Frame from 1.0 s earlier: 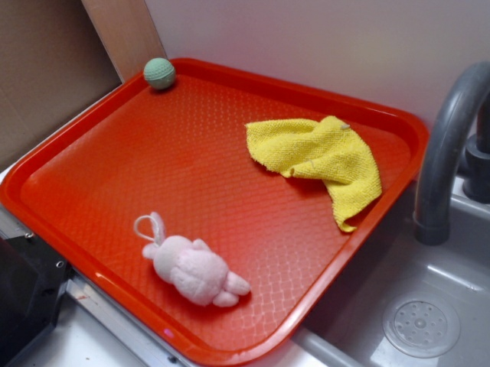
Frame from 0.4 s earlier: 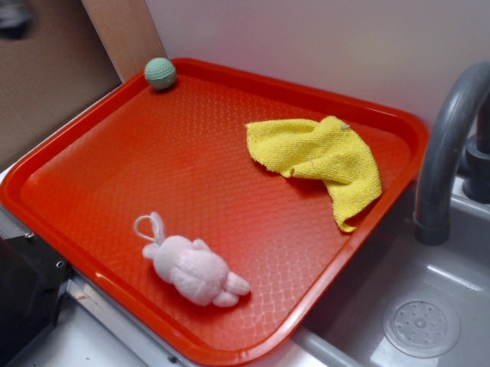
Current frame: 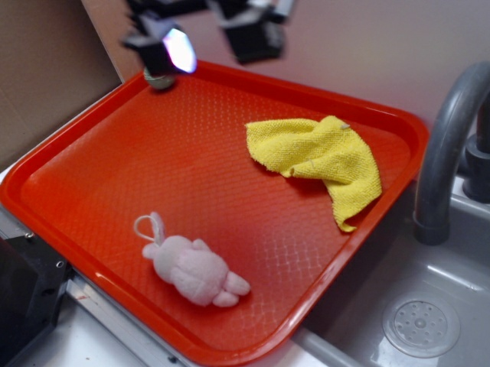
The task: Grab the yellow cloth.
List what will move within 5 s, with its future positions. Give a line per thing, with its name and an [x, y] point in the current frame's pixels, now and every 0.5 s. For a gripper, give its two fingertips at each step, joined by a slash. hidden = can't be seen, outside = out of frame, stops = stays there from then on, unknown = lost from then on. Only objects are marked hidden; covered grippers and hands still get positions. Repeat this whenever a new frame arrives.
robot's right gripper: [187, 62]/[255, 48] [263, 118]/[318, 112] [242, 104]/[291, 105] [258, 113]/[304, 117] [284, 134]/[317, 137] [283, 142]/[313, 146] [287, 96]/[332, 108] [308, 132]/[344, 166] [312, 144]/[349, 174] [314, 131]/[351, 166] [325, 163]/[359, 204]

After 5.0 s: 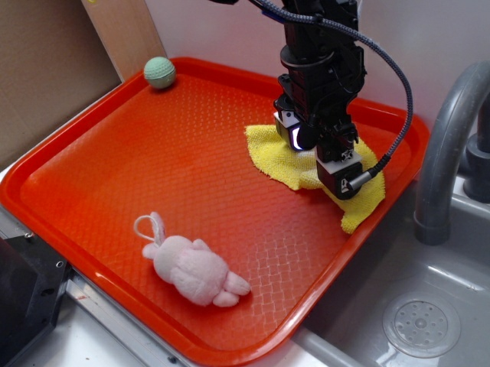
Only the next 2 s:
yellow cloth: [322, 166] [325, 162] [325, 163] [309, 157] [264, 99]
robot's right gripper: [325, 163]/[359, 204] [331, 160]/[366, 197] [330, 164]/[357, 191] [323, 164]/[336, 176] [270, 90]/[283, 95]

